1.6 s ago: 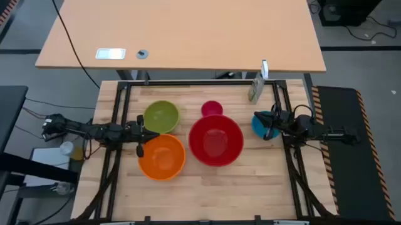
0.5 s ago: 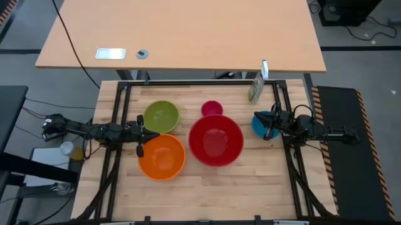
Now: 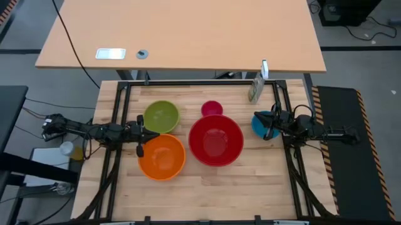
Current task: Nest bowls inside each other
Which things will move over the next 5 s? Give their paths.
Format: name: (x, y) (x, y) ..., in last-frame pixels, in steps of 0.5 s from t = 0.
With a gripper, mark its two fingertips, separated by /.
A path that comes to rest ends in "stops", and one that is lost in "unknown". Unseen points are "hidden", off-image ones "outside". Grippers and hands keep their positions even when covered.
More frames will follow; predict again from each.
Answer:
robot's left gripper: (160, 135)/(160, 135) (159, 133)/(159, 133) (158, 131)/(158, 131) (157, 126)/(157, 127) (142, 90)/(143, 90) (156, 83)/(156, 83) (168, 82)/(170, 83) (167, 92)/(170, 95) (168, 128)/(169, 130) (141, 142)/(144, 144) (142, 145)/(145, 147)
robot's right gripper: (254, 113)/(254, 113) (254, 113)/(254, 113) (261, 108)/(261, 108) (264, 104)/(264, 103) (270, 87)/(270, 87) (256, 79)/(256, 79) (236, 90)/(237, 90) (223, 96)/(225, 93) (212, 96)/(215, 91) (208, 98)/(211, 91) (207, 96)/(211, 89)

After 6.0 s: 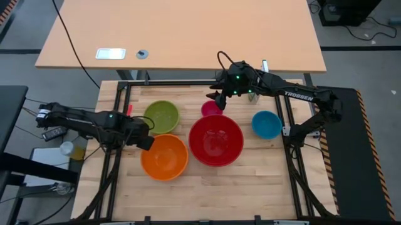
orange bowl: (164, 157) (164, 157) (164, 157) (167, 157) (182, 149) (196, 140) (209, 135) (213, 140) stops
robot's left gripper: (140, 142)/(145, 144) (144, 142)/(150, 145) (148, 147)/(150, 148) (149, 149)/(149, 149) (153, 138)/(153, 138) (173, 121)/(173, 121) (202, 117)/(202, 117) (203, 115)/(205, 120) (167, 97)/(172, 101) (148, 104)/(154, 107) (151, 107)/(152, 108)
robot's right gripper: (207, 95)/(210, 88) (206, 96)/(209, 89) (206, 96)/(209, 89) (205, 95)/(208, 88) (205, 95)/(208, 88) (216, 92)/(218, 86) (243, 94)/(247, 89) (246, 105)/(250, 101) (230, 103)/(233, 98) (218, 108)/(221, 103) (218, 106)/(221, 101)

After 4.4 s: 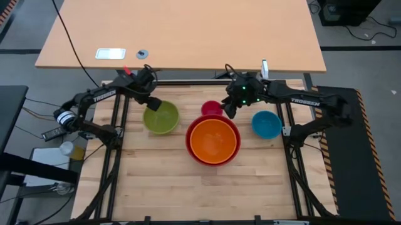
green bowl: (161, 117) (163, 116) (178, 122) (203, 134) (211, 138) (210, 137) (210, 137) (211, 138) stops
blue bowl: (266, 125) (266, 125) (266, 125) (266, 125) (266, 125) (266, 125) (266, 125) (267, 125) (268, 125) (270, 124) (254, 115)
robot's left gripper: (148, 102)/(154, 105) (150, 109)/(151, 110) (167, 97)/(167, 97) (204, 118)/(204, 118) (205, 114)/(208, 120) (194, 107)/(196, 113) (197, 110)/(199, 115) (198, 113)/(200, 118) (192, 104)/(194, 110) (188, 105)/(190, 111) (183, 98)/(185, 104)
robot's right gripper: (219, 107)/(221, 102) (218, 106)/(221, 101) (226, 106)/(229, 102) (246, 110)/(251, 106) (253, 115)/(258, 111) (252, 126)/(258, 122) (254, 132)/(261, 128) (254, 132)/(261, 128) (252, 135)/(259, 131) (258, 137)/(259, 136) (247, 126)/(247, 125)

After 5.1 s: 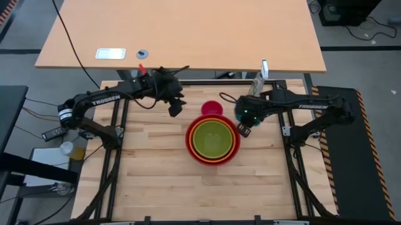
blue bowl: (249, 112) (222, 128) (212, 141) stops
small pink bowl: (212, 110) (212, 110) (212, 110) (211, 110) (211, 110) (204, 103) (208, 134) (214, 140) stops
robot's left gripper: (183, 96)/(186, 102) (182, 103)/(183, 110) (186, 106)/(189, 110) (199, 102)/(203, 104) (200, 104)/(204, 108) (199, 97)/(199, 97) (205, 123)/(205, 123) (209, 126)/(211, 131) (194, 114)/(196, 119) (164, 109)/(165, 112) (155, 111)/(156, 112)
robot's right gripper: (241, 124)/(241, 123) (219, 141)/(219, 140) (214, 149)/(215, 142) (228, 123)/(233, 116) (231, 124)/(236, 116) (233, 120)/(238, 112) (248, 102)/(254, 96) (243, 99)/(248, 93) (243, 103)/(246, 100) (254, 103)/(254, 102) (257, 104)/(257, 103)

